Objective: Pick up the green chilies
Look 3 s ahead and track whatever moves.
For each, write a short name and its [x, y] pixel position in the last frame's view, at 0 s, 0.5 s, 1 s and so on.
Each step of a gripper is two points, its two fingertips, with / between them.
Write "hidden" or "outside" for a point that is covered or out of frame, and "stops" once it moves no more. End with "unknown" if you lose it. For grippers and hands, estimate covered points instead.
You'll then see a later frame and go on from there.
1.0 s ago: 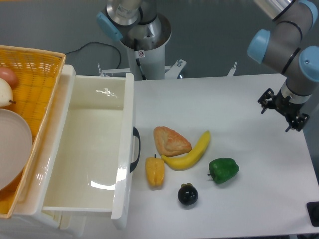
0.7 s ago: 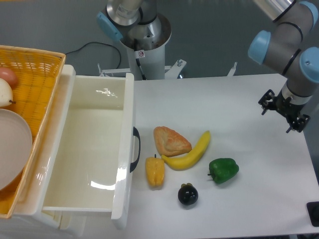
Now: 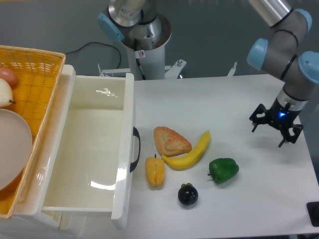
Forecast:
green bell pepper: [224, 170] [224, 170] [224, 170] [223, 170] [223, 170] [222, 170] [234, 167]
gripper: [280, 144]/[254, 130] [271, 160]/[246, 147] [258, 167]/[235, 149] [247, 173]/[226, 154] [240, 174]/[221, 154] [232, 175]/[216, 157] [232, 170]/[226, 164]

